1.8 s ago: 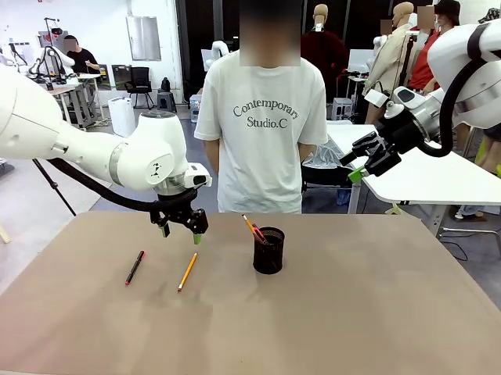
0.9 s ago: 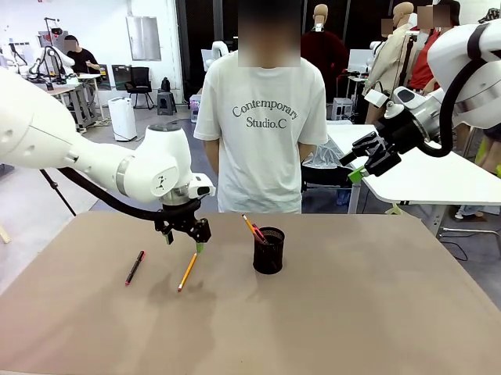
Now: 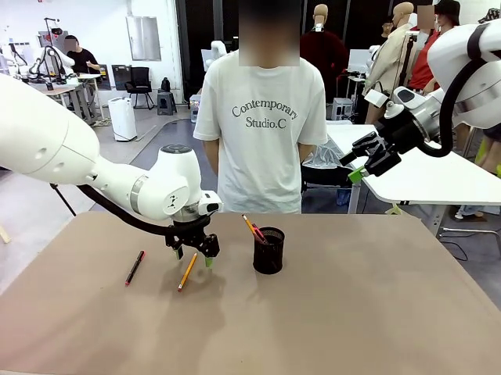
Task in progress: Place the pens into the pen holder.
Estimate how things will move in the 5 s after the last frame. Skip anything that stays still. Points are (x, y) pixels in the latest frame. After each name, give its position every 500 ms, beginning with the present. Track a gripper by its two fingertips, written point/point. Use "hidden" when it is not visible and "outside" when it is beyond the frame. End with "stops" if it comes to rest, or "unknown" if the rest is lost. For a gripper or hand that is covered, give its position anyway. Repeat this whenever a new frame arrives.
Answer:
yellow pencil: (188, 272) (188, 272) (186, 272) (193, 267) (204, 246) (221, 213) (220, 205) (221, 201) (252, 187) (269, 205) (272, 209)
robot's left gripper: (209, 265)/(183, 258) (203, 265)/(186, 260) (198, 262)/(194, 261) (204, 263)/(202, 263) (212, 235)/(210, 236) (232, 198)/(231, 198) (224, 190)/(224, 189) (226, 186)/(226, 186) (254, 174)/(254, 172) (271, 194)/(271, 193) (276, 196)/(275, 194)

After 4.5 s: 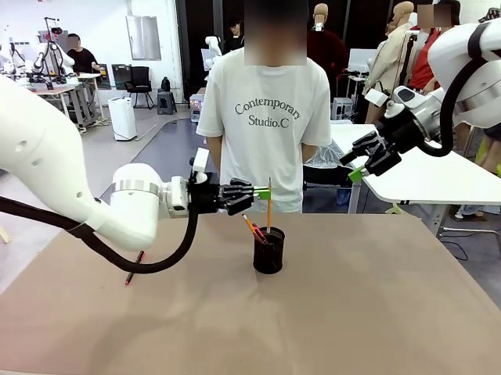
yellow pencil: (269, 205) (272, 209) (274, 214) (275, 228) (276, 242) stops
robot's left gripper: (271, 194)/(271, 193) (276, 196)/(275, 194) (278, 202)/(278, 199) (278, 210)/(277, 198) (273, 214)/(272, 194) (274, 214)/(273, 194) (250, 214)/(255, 195) (215, 208)/(218, 189) (183, 228)/(183, 210) (148, 222)/(139, 202) (145, 222)/(134, 202)

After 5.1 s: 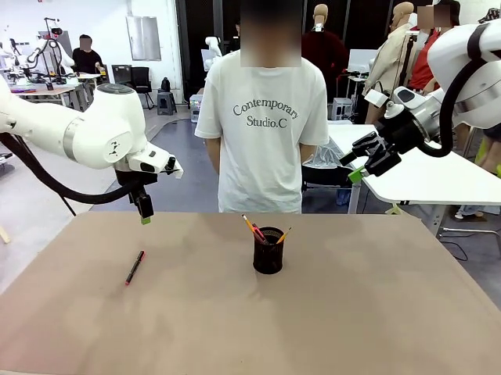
robot's left gripper: (146, 222)/(135, 202) (146, 227)/(133, 207) (136, 237)/(114, 221) (138, 244)/(111, 230) (143, 246)/(115, 238) (146, 247)/(118, 239) (152, 254)/(124, 250) (152, 259)/(123, 255) (148, 260)/(125, 257) (142, 259)/(133, 257) (145, 259)/(141, 258)

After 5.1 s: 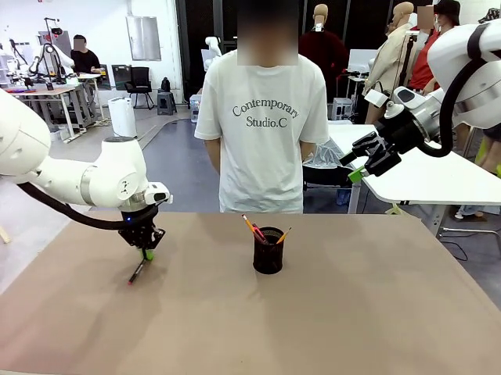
black pen with red ends: (140, 266) (163, 234) (185, 203) (207, 190) (229, 190) (251, 190) (261, 202) (269, 217) (270, 231) (266, 243) (265, 245)
robot's left gripper: (150, 257)/(146, 257) (181, 221)/(178, 221) (197, 175)/(196, 176) (198, 175)/(197, 175) (210, 172)/(210, 171) (246, 169)/(246, 166) (275, 196)/(275, 193) (276, 210)/(276, 207) (276, 213)/(277, 209) (273, 215)/(274, 202) (269, 215)/(271, 195)

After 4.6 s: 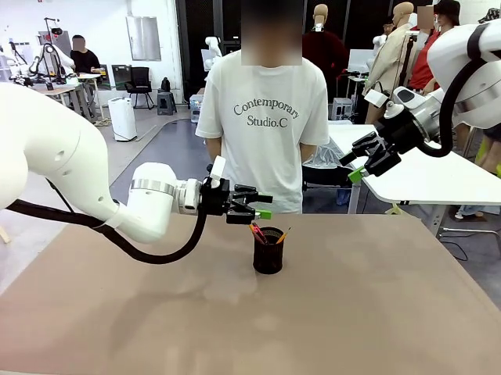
robot's left gripper: (272, 215)/(274, 200) (268, 215)/(270, 194) (269, 215)/(270, 195) (251, 217)/(255, 195) (201, 210)/(211, 190) (175, 188)/(184, 171) (168, 177)/(175, 159) stops

